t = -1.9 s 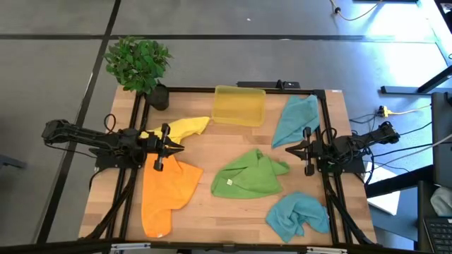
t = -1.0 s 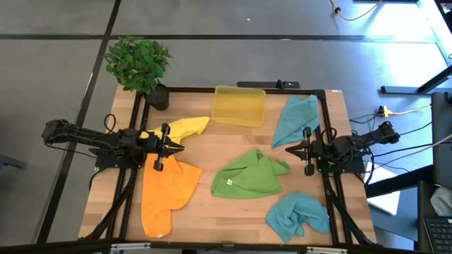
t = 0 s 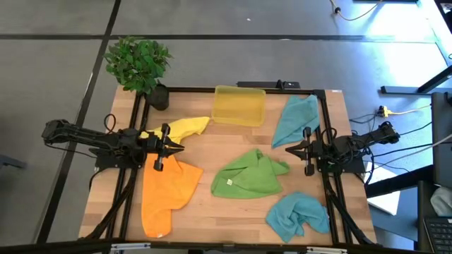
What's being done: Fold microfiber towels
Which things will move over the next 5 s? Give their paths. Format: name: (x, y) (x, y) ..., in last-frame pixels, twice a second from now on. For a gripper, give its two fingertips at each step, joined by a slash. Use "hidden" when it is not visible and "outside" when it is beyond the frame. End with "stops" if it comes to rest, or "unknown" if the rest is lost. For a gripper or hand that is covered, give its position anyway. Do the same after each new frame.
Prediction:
robot's left gripper: (185, 148)/(184, 150) (185, 148)/(184, 150) (185, 148)/(184, 150) (185, 148)/(184, 150) (184, 147)/(184, 148) (183, 141)/(182, 142) (216, 150)/(216, 152) (244, 156)/(243, 162) (253, 163)/(251, 171) (255, 160)/(254, 168) (254, 159)/(254, 167)

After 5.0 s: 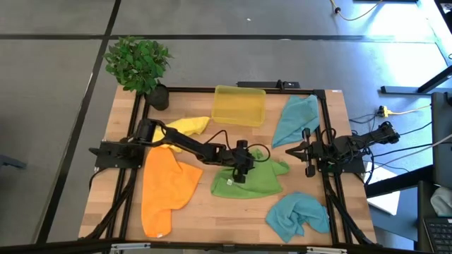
robot's left gripper: (254, 159)/(254, 167) (254, 159)/(254, 166) (254, 160)/(254, 160) (255, 157)/(255, 157) (253, 159)/(253, 159) (243, 162)/(243, 162) (240, 153)/(240, 153) stops
robot's right gripper: (286, 153)/(286, 152) (286, 153)/(286, 152) (286, 153)/(286, 152) (286, 153)/(286, 152) (286, 152)/(286, 151) (291, 147)/(291, 146) (288, 138)/(288, 137) (280, 150)/(281, 147) (278, 150)/(280, 146) stops

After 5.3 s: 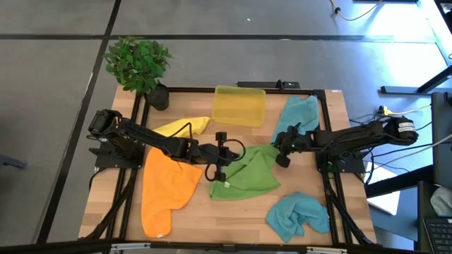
green microfiber towel: (247, 174) (245, 167) (239, 140) (237, 112) (235, 127) (233, 153) (232, 179) (231, 174) (234, 162) (234, 166) (234, 169)
robot's left gripper: (239, 156)/(239, 156) (230, 145)/(230, 145) (216, 119)/(216, 119) (204, 100)/(204, 100) (205, 112)/(205, 112) (199, 151)/(199, 151) (199, 154)/(199, 154) (201, 141)/(201, 141) (206, 128)/(206, 128) (208, 136)/(208, 136) (204, 154)/(204, 154)
robot's right gripper: (274, 146)/(274, 146) (269, 139)/(269, 139) (269, 110)/(269, 109) (276, 95)/(277, 95) (276, 113)/(276, 112) (277, 151)/(277, 151) (279, 152)/(279, 152) (276, 146)/(276, 145) (277, 126)/(277, 126) (273, 130)/(273, 130) (268, 150)/(268, 149)

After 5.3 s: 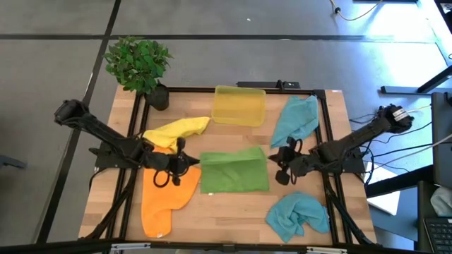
robot's left gripper: (199, 162)/(199, 162) (201, 161)/(201, 161) (204, 135)/(204, 135) (206, 138)/(206, 138) (205, 155)/(205, 155) (205, 171)/(205, 171) (203, 180)/(203, 180) (201, 184)/(200, 186) (207, 171)/(205, 176) (211, 160)/(211, 165) (211, 160)/(211, 165)
robot's right gripper: (269, 159)/(269, 159) (267, 160)/(267, 160) (273, 135)/(273, 135) (273, 134)/(273, 134) (271, 153)/(271, 153) (271, 172)/(271, 172) (273, 180)/(273, 180) (273, 185)/(273, 182) (269, 177)/(270, 171) (267, 166)/(268, 161) (266, 160)/(267, 154)

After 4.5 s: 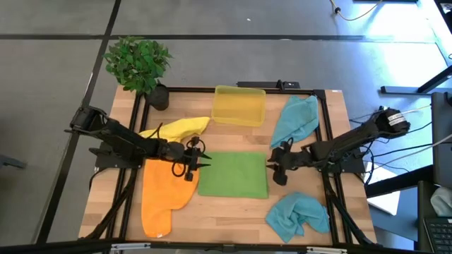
green microfiber towel: (233, 174) (233, 174) (234, 173) (235, 172) (236, 171) (236, 171) (236, 171) (237, 168) stops
robot's left gripper: (211, 160)/(211, 165) (211, 160)/(211, 165) (211, 160)/(211, 165) (211, 160)/(211, 165) (211, 160)/(210, 165) (209, 157)/(208, 162) (208, 154)/(208, 157) (209, 151)/(209, 152) (211, 149)/(211, 151) (219, 172)/(218, 175) (216, 179)/(216, 180)
robot's right gripper: (267, 166)/(268, 161) (266, 160)/(267, 154) (263, 158)/(264, 151) (265, 150)/(265, 150) (265, 151)/(266, 150) (265, 149)/(268, 144) (262, 153)/(263, 153) (264, 147)/(264, 147) stops

